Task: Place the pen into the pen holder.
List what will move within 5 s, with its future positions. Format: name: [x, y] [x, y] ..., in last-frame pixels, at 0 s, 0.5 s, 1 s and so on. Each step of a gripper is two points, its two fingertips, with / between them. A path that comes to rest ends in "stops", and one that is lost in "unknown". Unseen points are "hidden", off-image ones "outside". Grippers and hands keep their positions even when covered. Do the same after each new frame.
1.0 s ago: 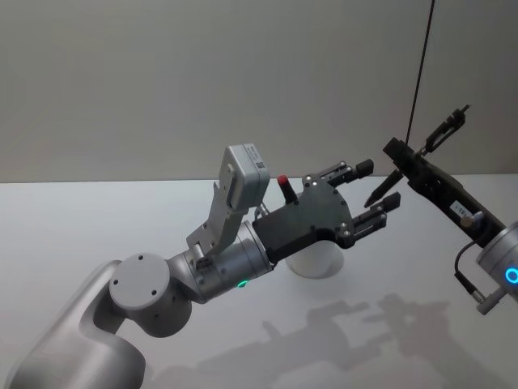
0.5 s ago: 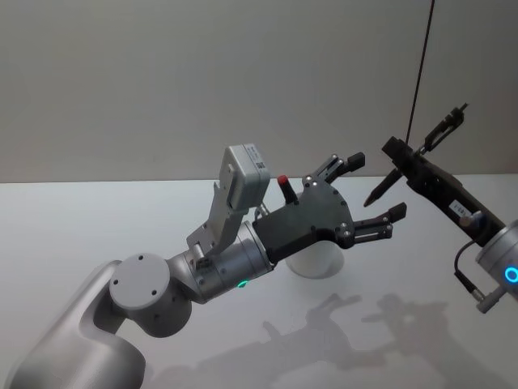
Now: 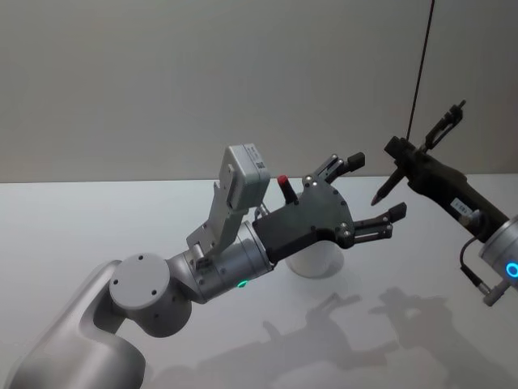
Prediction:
black pen: [418, 153] [412, 151] [394, 154] [370, 161] [347, 170] hidden hidden hidden [325, 218] stops
robot's right gripper: [394, 153]/[399, 153] [390, 153]/[397, 152] [371, 158]/[377, 157] [346, 167]/[353, 165] [327, 176]/[333, 173] [315, 182]/[322, 179] [304, 185]/[320, 178] [294, 188]/[329, 173] [318, 173]/[358, 158] [356, 167]/[399, 154] [396, 170]/[443, 158]

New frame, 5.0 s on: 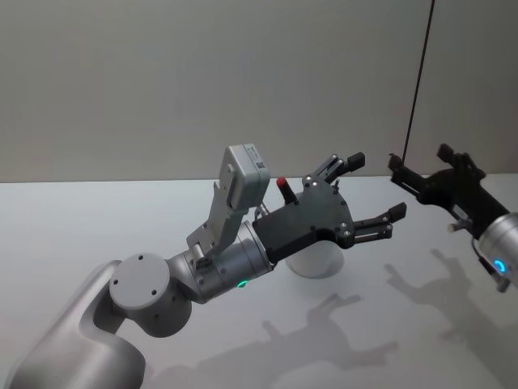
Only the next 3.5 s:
robot's left gripper: [362, 166]/[401, 214] [357, 167]/[396, 214] [321, 170]/[364, 210] [283, 176]/[329, 210] [243, 182]/[292, 211] [213, 187]/[265, 213] stops
robot's right gripper: [396, 170]/[443, 158] [407, 178]/[456, 166] [401, 208]/[452, 193] [398, 231]/[452, 213] stops

